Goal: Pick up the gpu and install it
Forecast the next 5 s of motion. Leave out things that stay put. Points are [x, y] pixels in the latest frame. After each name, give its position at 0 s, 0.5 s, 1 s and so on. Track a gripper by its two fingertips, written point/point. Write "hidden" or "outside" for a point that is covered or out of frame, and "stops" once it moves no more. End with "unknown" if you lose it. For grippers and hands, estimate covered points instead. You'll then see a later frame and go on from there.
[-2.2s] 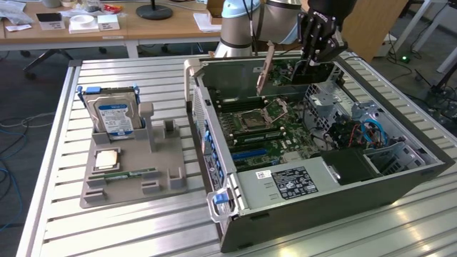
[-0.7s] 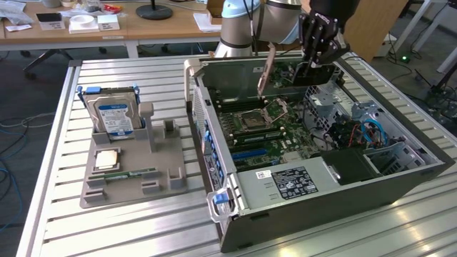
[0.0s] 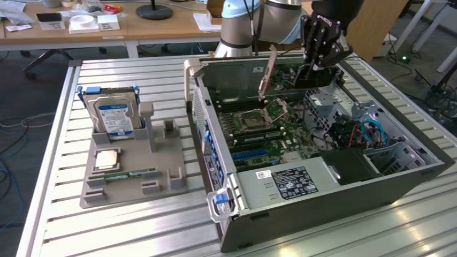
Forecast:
graphics card with metal bracket: [301, 76] [301, 77] [301, 77] [301, 77] [300, 79] [298, 83] [295, 86] [293, 89] [292, 92] stops
gripper: [306, 73]/[310, 78] [307, 74]/[311, 79] [307, 74]/[311, 79] [307, 74]/[311, 79] [305, 77]/[309, 82] [303, 80]/[307, 85] [301, 83]/[305, 89] [299, 86]/[303, 91] [298, 88]/[301, 93] stops

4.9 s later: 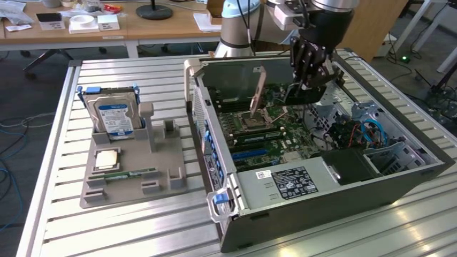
graphics card with metal bracket: [290, 94] [290, 96] [289, 97] [289, 98] [288, 100] [287, 101] [286, 103] [285, 105] [285, 106] stops
gripper: [296, 91]/[299, 96] [297, 93]/[300, 99] [297, 94]/[300, 99] [296, 95]/[300, 100] [295, 98]/[298, 103] [293, 100]/[297, 105] [292, 101]/[295, 106] [291, 102]/[295, 107] [291, 102]/[294, 108] [290, 104]/[293, 109] [289, 105]/[292, 111]

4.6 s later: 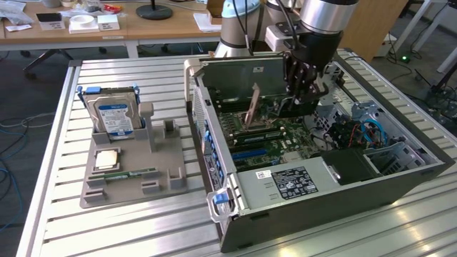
graphics card with metal bracket: [283, 107] [282, 109] [281, 111] [280, 112] [279, 114] [279, 115] [277, 117] [275, 118] [274, 119] [272, 121] [271, 123]
gripper: [289, 104]/[293, 109] [288, 106]/[292, 111] [287, 107]/[290, 113] [286, 109]/[289, 115] [285, 112]/[288, 117] [284, 113]/[287, 118] [283, 114]/[286, 119] [281, 115]/[284, 120] [279, 117]/[282, 122] [278, 119]/[281, 124] [277, 120]/[280, 125]

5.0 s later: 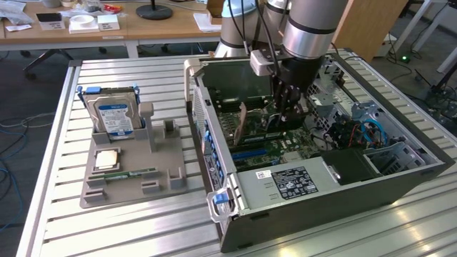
graphics card with metal bracket: [271, 123] [270, 125] [269, 126] [267, 128] [266, 129] [266, 129] [266, 130] [264, 131] stops
gripper: [277, 120]/[280, 125] [277, 122]/[280, 128] [274, 123]/[277, 129] [273, 124]/[276, 130] [273, 126]/[276, 132] [272, 127]/[275, 133] [272, 128]/[275, 133] [270, 129]/[273, 135] [269, 130]/[272, 136] stops

